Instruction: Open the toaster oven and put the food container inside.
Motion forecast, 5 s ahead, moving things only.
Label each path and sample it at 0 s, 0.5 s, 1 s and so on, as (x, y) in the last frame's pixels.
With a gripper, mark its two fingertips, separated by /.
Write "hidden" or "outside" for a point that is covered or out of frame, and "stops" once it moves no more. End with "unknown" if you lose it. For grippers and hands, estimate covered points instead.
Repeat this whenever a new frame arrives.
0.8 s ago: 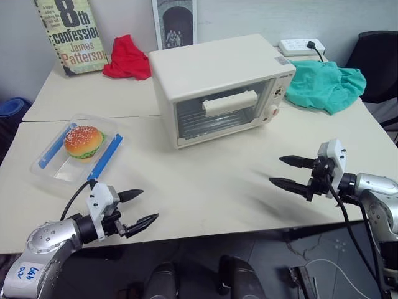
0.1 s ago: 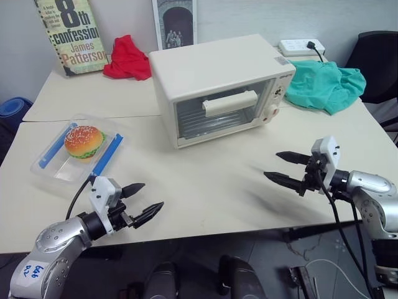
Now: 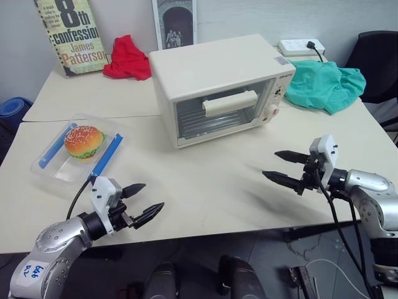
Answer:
glass oven door with white handle: (223, 112) (225, 112) (222, 113) (222, 123) (223, 134) (225, 146) (229, 156) (226, 159) stops
clear food container with blue clips: (77, 152) (78, 151) (76, 152) (71, 155) (66, 157) (71, 155) (77, 152) (74, 154) (73, 154) (72, 154) (67, 157)
toy sesame hamburger: (84, 142) (85, 141) (83, 142) (78, 145) (74, 147) (78, 145) (84, 142) (81, 143) (80, 143) (79, 144) (74, 147)
white toaster oven: (219, 89) (221, 89) (218, 89) (214, 89) (210, 89) (214, 89) (221, 90) (218, 90) stops
left gripper: (146, 184)/(165, 203) (176, 145)/(193, 168) (187, 135)/(203, 163) (193, 113)/(207, 139) (204, 122)/(210, 133) (209, 151)/(210, 154) (204, 168)/(205, 170) (156, 163)/(165, 169) (80, 167)/(89, 169) (44, 171)/(49, 171) (46, 178)/(49, 178)
right gripper: (274, 153)/(262, 172) (256, 121)/(243, 139) (253, 108)/(240, 127) (252, 120)/(239, 139) (251, 137)/(239, 155) (262, 156)/(251, 176) (270, 161)/(260, 187) (251, 150)/(247, 180) (230, 144)/(229, 171) (225, 140)/(223, 166) (233, 141)/(230, 167)

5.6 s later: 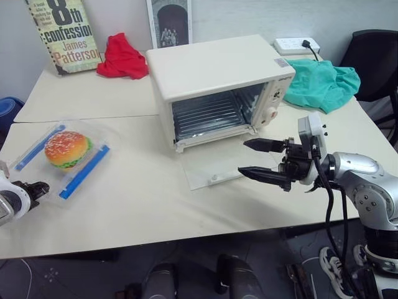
glass oven door with white handle: (226, 159) (228, 159) (229, 159) (236, 158) (237, 158) (235, 158) (234, 158) (235, 158) (229, 156) (222, 154) (218, 154)
clear food container with blue clips: (62, 161) (128, 164) (192, 148) (221, 146) (232, 151) (236, 154) (238, 154) (238, 150) (232, 128) (213, 107) (209, 106)
toy sesame hamburger: (68, 150) (141, 159) (200, 142) (228, 142) (239, 150) (243, 154) (246, 154) (246, 149) (239, 126) (219, 101) (215, 100)
white toaster oven: (218, 90) (220, 89) (222, 89) (230, 89) (232, 88) (230, 88) (229, 88) (230, 88) (224, 85) (219, 83) (215, 82)
left gripper: (47, 185)/(49, 188) (106, 176)/(107, 178) (163, 160)/(164, 162) (188, 155)/(189, 158) (203, 151)/(204, 154) (209, 130)/(210, 133) (202, 131)/(203, 134) (197, 176)/(198, 178) (221, 156)/(221, 158) (205, 125)/(206, 127) (180, 129)/(185, 138)
right gripper: (243, 143)/(238, 169) (262, 153)/(258, 177) (282, 157)/(277, 182) (283, 159)/(275, 185) (282, 157)/(272, 183) (289, 157)/(280, 180) (289, 175)/(284, 186) (257, 193)/(256, 195) (255, 151)/(254, 154) (240, 120)/(239, 122) (249, 143)/(248, 146)

